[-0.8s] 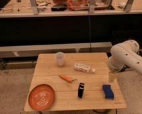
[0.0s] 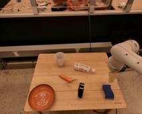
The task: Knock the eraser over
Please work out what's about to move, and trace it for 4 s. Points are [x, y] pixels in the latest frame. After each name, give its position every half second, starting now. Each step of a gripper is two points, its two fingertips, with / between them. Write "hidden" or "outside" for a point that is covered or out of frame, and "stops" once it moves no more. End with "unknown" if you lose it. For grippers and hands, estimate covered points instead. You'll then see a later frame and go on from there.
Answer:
robot's right gripper: [109, 81]/[105, 65] [109, 81]/[105, 65] [107, 83]/[102, 67] [102, 86]/[96, 71] [98, 89]/[92, 73] [93, 91]/[86, 76] [89, 92]/[82, 77] [85, 93]/[78, 78] [83, 94]/[75, 79]

